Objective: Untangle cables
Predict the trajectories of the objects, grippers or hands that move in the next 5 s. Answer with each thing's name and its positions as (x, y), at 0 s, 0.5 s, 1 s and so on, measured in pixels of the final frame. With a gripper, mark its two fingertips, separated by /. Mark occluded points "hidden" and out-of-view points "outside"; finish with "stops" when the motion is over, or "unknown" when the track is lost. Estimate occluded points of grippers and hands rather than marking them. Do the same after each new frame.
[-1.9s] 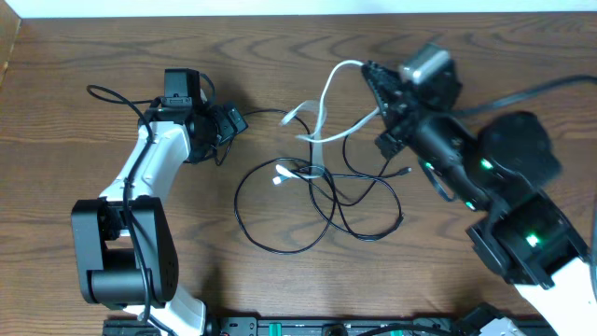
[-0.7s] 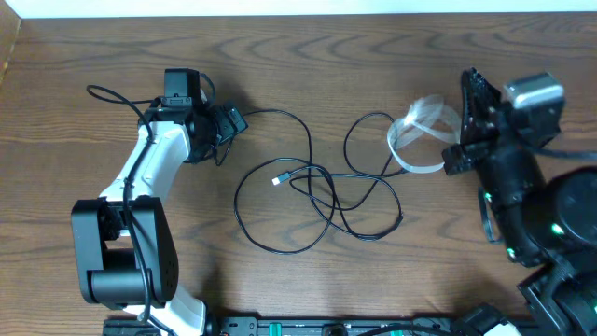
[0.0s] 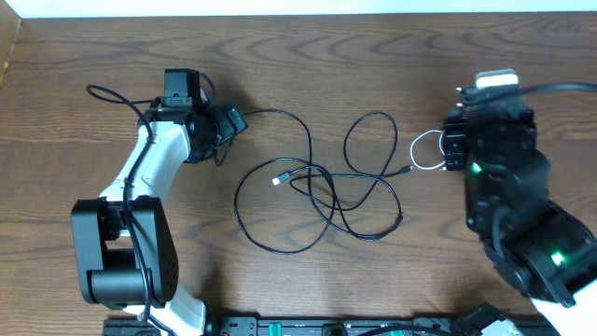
white cable: (442, 151) (443, 151) (445, 150) (446, 150) (447, 155) (465, 129) hidden hidden (552, 117) (556, 108) (552, 111)
robot's right gripper: (460, 100)/(504, 96) (460, 124)/(521, 124) (456, 152)/(507, 161) (439, 163)/(484, 171) (443, 169)/(446, 170) (450, 152)/(450, 152) (539, 79)/(539, 79) outside (568, 97)/(579, 110) (543, 112)/(564, 141) (554, 100)/(554, 100)

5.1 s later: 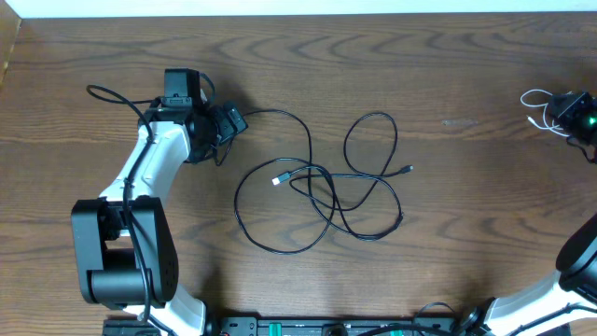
white cable: (550, 112) (556, 106) (567, 124) stops
robot's left gripper: (209, 145)/(242, 122) (209, 146)/(242, 124) (209, 146)/(243, 124) (209, 146)/(243, 124) (209, 146)/(243, 124) (209, 146)/(243, 124) (209, 146)/(243, 124) (223, 140)/(228, 136) (217, 147)/(241, 130) (236, 141)/(267, 127) (243, 139)/(276, 129)
robot's right gripper: (556, 95)/(556, 95) (551, 110)/(551, 110) (579, 143)/(580, 144) outside (554, 159)/(560, 170) (493, 157)/(509, 180) (457, 134)/(483, 160) (447, 145)/(463, 157) (423, 151)/(435, 165) (409, 174)/(422, 186) (369, 146)/(395, 146)

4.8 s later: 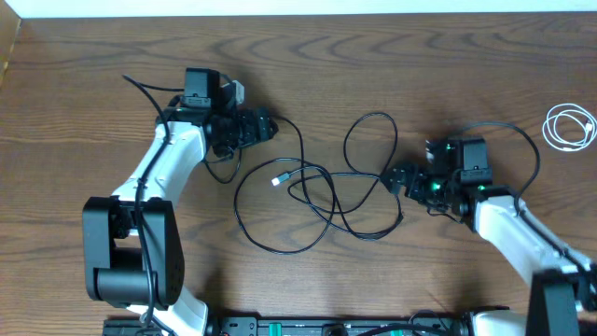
short black cable: (290, 172) (290, 172) (291, 172) (292, 172) (294, 170) (297, 169) (300, 167) stops
robot's left gripper: (245, 139)/(277, 128) (224, 138)/(260, 129) (246, 129)/(282, 127) stops
robot's right gripper: (381, 174)/(412, 187) (335, 167)/(363, 157) (294, 196)/(322, 178) (305, 190)/(305, 190) (299, 159)/(299, 159) (303, 153)/(303, 153) (330, 159)/(330, 159) (326, 164)/(354, 153) (325, 177)/(351, 168) (333, 169)/(333, 169) (321, 172)/(329, 171)

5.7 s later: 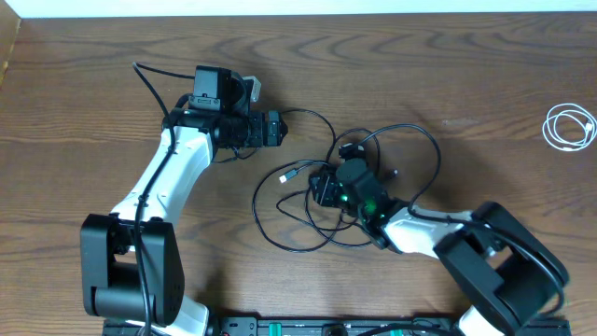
long black USB cable: (327, 198) (327, 198) (327, 198) (328, 198) (330, 198) (335, 190) (333, 172) (330, 155) (329, 146) (330, 154) (331, 162)
short black cable: (302, 166) (302, 166) (302, 166) (302, 166) (303, 166) (306, 153) (306, 132) (306, 111) (309, 100) (323, 105) (337, 111)
robot's left gripper: (249, 130)/(286, 130) (249, 130)/(286, 130) (249, 130)/(286, 130) (249, 130)/(286, 130) (249, 130)/(286, 130) (249, 130)/(286, 130) (249, 130)/(286, 130) (238, 130)/(277, 127) (204, 142)/(245, 130) (191, 145)/(230, 129) (223, 135)/(261, 124)
robot's right gripper: (310, 177)/(324, 179) (306, 173)/(316, 176) (308, 174)/(318, 177) (317, 175)/(317, 175) (327, 178)/(327, 178) (321, 149)/(321, 149) (307, 107)/(307, 107) (298, 57)/(298, 57) (322, 30)/(322, 30) (340, 34)/(340, 34) (374, 66)/(374, 66)

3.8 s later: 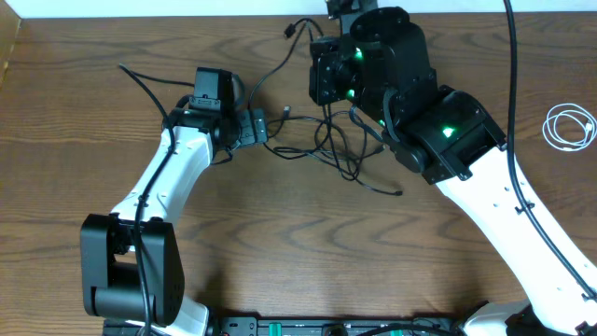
long black USB cable: (328, 144) (330, 151) (331, 159) (332, 166) (331, 167) (330, 168) stops
short black cable: (304, 98) (318, 103) (332, 109) (345, 114) (346, 109) (346, 104) (349, 102) (353, 101) stops
robot's left gripper: (218, 137)/(258, 129) (191, 145)/(231, 129) (207, 139)/(246, 125) (248, 135)/(283, 127) stops
robot's right gripper: (316, 44)/(316, 44) (329, 22)/(329, 22) (366, 53)/(366, 53) (382, 89)/(382, 89) (379, 100)/(379, 100) (353, 117)/(385, 117) (352, 137)/(398, 138) (354, 161)/(397, 167) (351, 161)/(392, 169) (366, 114)/(409, 125) (409, 118)/(432, 132)

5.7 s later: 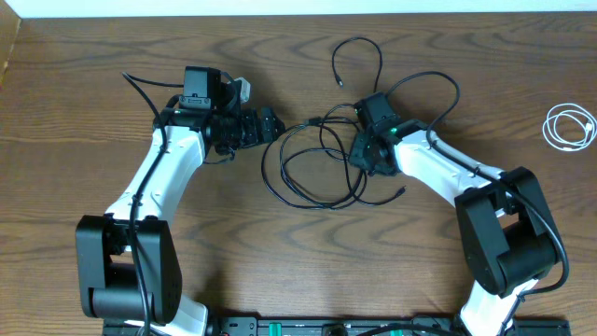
long black USB cable: (326, 168) (325, 168) (330, 166) (337, 161) (342, 158) (354, 162) (360, 167) (347, 177) (332, 186) (322, 191) (322, 191)
robot's right gripper: (358, 157)/(370, 161) (362, 160)/(362, 160) (363, 137)/(363, 137) (375, 124)/(375, 124) (388, 120)/(388, 120) (426, 127)/(426, 127) (437, 132)/(437, 132) (378, 128)/(378, 128) (346, 150)/(346, 150) (347, 155)/(347, 155) (343, 157)/(343, 157)

